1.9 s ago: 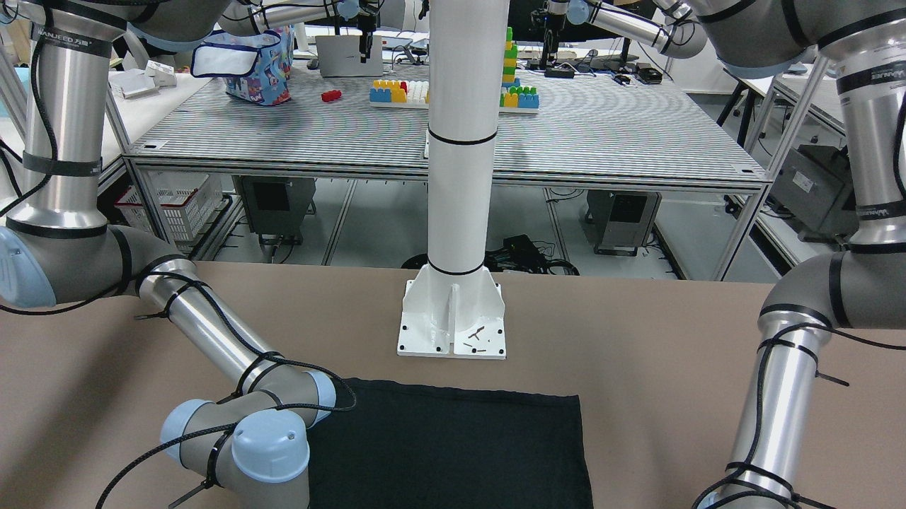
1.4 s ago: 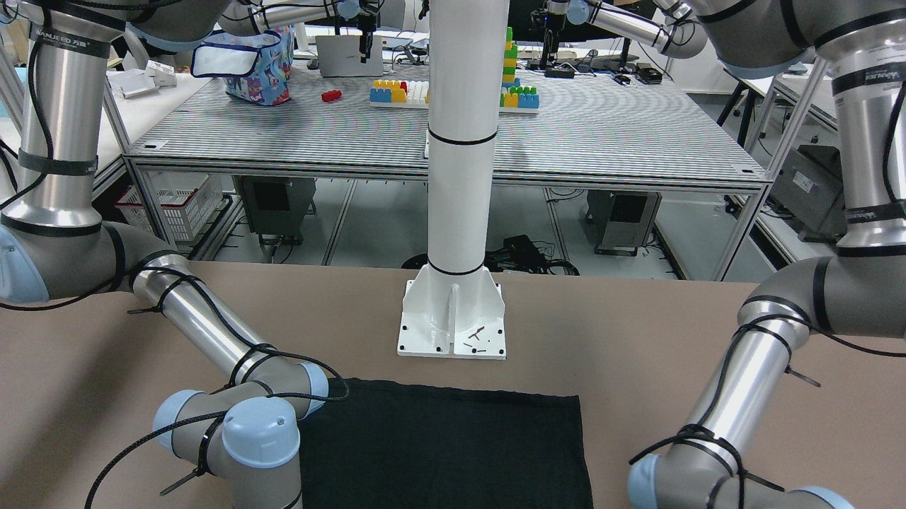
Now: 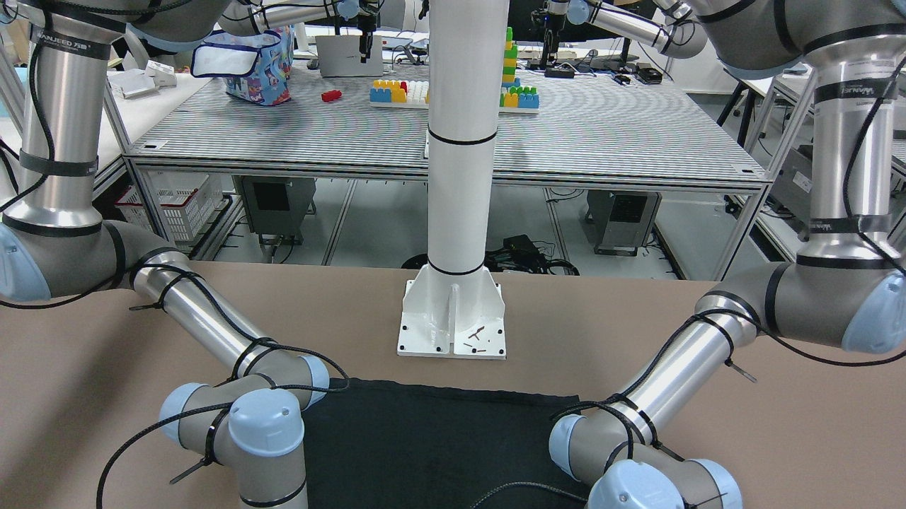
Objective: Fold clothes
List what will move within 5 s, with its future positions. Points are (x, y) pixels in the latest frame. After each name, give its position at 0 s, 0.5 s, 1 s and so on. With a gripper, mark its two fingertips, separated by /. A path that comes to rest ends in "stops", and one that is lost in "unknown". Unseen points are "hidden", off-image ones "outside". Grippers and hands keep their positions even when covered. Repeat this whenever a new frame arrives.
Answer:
right gripper: outside outside outside (565, 493)/(613, 506) (564, 494)/(612, 507) (563, 495)/(611, 507) (562, 484)/(607, 495) (563, 449)/(596, 456) (564, 414)/(586, 417) (566, 392)/(579, 393) (568, 383)/(577, 384)

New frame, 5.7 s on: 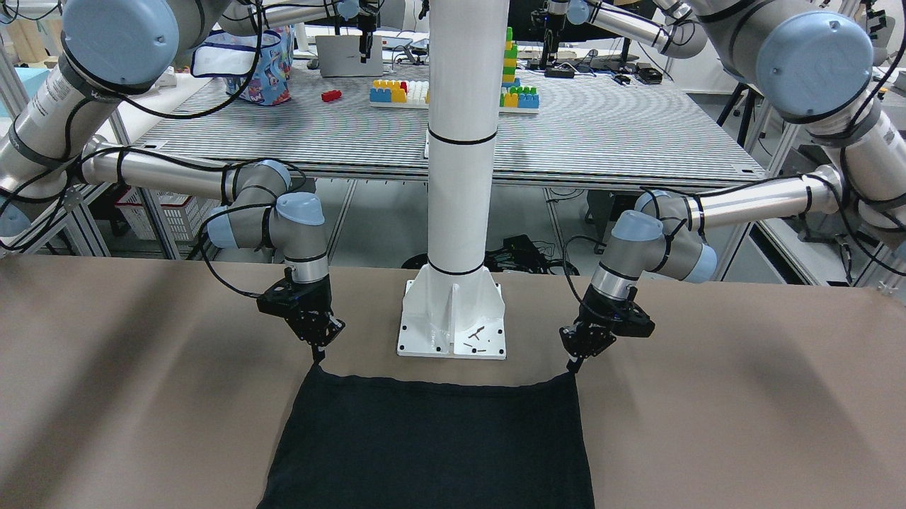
left gripper: (316, 363)/(320, 363) (299, 401)/(305, 400) (287, 426)/(294, 424) outside outside outside outside outside outside outside outside
right gripper: (571, 370)/(575, 372) (581, 408)/(586, 410) (587, 433)/(593, 436) outside outside outside outside outside outside outside outside

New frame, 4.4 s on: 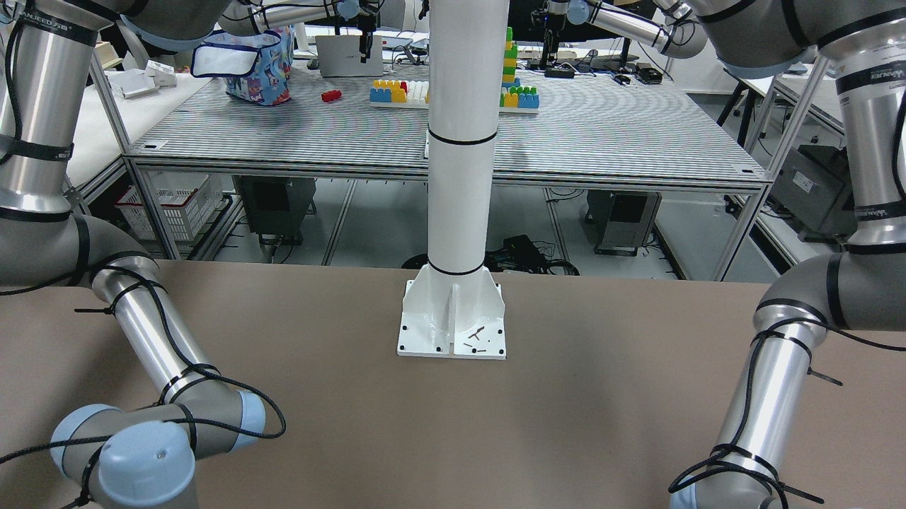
black cloth: hidden hidden hidden hidden hidden hidden (356, 483) (370, 463) (383, 442) stops
left gripper: outside outside outside outside outside outside (313, 429)/(321, 427) (328, 373)/(347, 372) (343, 316)/(373, 318) (331, 352)/(362, 351) (318, 389)/(351, 386)

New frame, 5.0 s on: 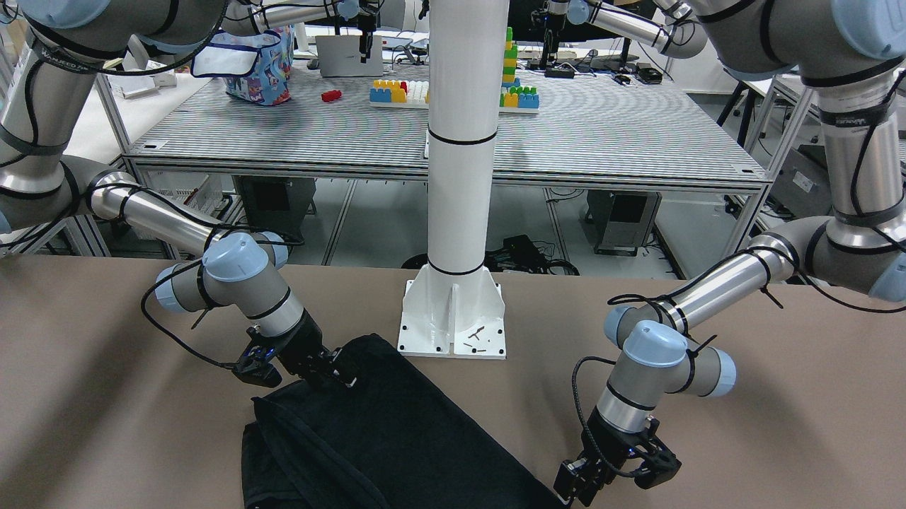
black cloth: (384, 441) (386, 442) (389, 443) (392, 444) (418, 454) (431, 463) (440, 469) stops
left gripper: (319, 389)/(351, 386) (316, 392)/(350, 391) (314, 394)/(348, 396) (312, 397)/(347, 401) (309, 403)/(344, 401) (312, 410)/(349, 411) (324, 418)/(365, 420) (349, 424)/(392, 423) (369, 425)/(403, 423) (385, 424)/(409, 422) (390, 419)/(404, 418)

